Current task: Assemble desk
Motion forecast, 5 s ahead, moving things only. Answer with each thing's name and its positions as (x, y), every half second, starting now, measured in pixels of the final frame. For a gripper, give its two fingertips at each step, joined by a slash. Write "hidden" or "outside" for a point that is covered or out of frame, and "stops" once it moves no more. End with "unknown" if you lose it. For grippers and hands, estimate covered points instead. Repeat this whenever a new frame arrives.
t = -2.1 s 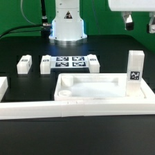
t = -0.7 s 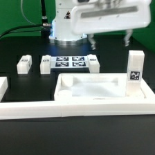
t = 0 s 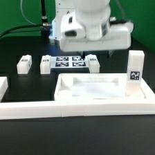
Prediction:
white desk leg: (93, 63) (93, 63) (93, 63) (92, 63) (91, 58) (91, 51) (87, 46) (89, 43) (85, 46) (69, 49) (66, 53)
gripper: (88, 55)/(109, 54) (83, 63)/(103, 63) (82, 65)/(102, 65) (85, 65)/(98, 66) (87, 66)/(95, 66) (88, 52)/(97, 52) (81, 48)/(91, 47) (83, 40)/(95, 40) (81, 41)/(93, 40) (60, 33)/(74, 33) (59, 37)/(73, 37)

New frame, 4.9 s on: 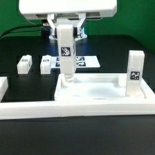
white desk leg: (67, 52) (61, 57) (62, 62) (63, 67) (64, 70) (64, 70) (64, 70) (64, 70) (64, 70) (64, 70) (66, 70)
gripper: (60, 37)/(73, 36) (53, 42)/(66, 42) (57, 51)/(69, 52) (59, 55)/(72, 56) (58, 57)/(71, 57) (51, 56)/(78, 58) (50, 56)/(79, 58) (52, 53)/(81, 54) (48, 53)/(78, 52) (57, 53)/(69, 53) (60, 52)/(68, 54)

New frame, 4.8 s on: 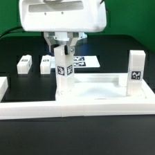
white desk leg: (64, 70) (70, 71) (70, 71) (69, 71) (68, 71) (63, 70) (59, 70) (59, 71) (60, 71) (62, 71) (65, 71)
white desk top with attached leg: (101, 88) (102, 88) (102, 88) (102, 88) (101, 88) (97, 87) (94, 87) (96, 87) (97, 87) (99, 88) (102, 88)
gripper: (56, 53)/(67, 54) (66, 52)/(68, 54) (66, 52)/(67, 55) (59, 54)/(73, 57) (56, 54)/(82, 54) (43, 56)/(71, 55) (51, 56)/(63, 56) (55, 58)/(65, 59) (55, 58)/(65, 59) (55, 57)/(64, 59) (65, 57)/(67, 59)

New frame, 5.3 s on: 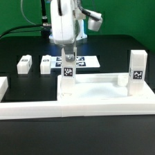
gripper: (71, 58)/(70, 60) (67, 59)/(78, 62) (63, 60)/(84, 62) (61, 61)/(78, 61) (65, 61)/(72, 62) (72, 61)/(72, 64) (61, 60)/(77, 63) (57, 61)/(81, 62) (61, 61)/(78, 61) (65, 61)/(75, 62) (72, 61)/(72, 64)

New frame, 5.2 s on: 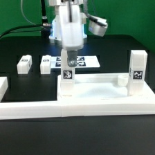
gripper: (71, 61)/(72, 65) (58, 58)/(76, 61) (54, 61)/(83, 61) (62, 61)/(75, 62) (67, 61)/(75, 63) (76, 62)/(75, 66) (65, 60)/(77, 65) (58, 61)/(80, 63) (53, 62)/(79, 62) (60, 62)/(70, 63) (68, 61)/(67, 65)

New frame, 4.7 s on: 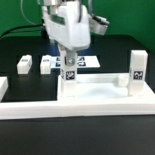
white desk leg: (69, 74) (68, 74) (68, 74) (67, 74) (65, 74) (66, 74) (68, 75) stops
gripper: (62, 61)/(69, 64) (69, 61)/(66, 65) (62, 60)/(72, 66) (57, 61)/(76, 65) (50, 63)/(74, 65) (57, 63)/(66, 65) (64, 63)/(62, 67) (66, 63)/(60, 68) (67, 64)/(71, 70) (56, 66)/(74, 69) (60, 66)/(70, 69)

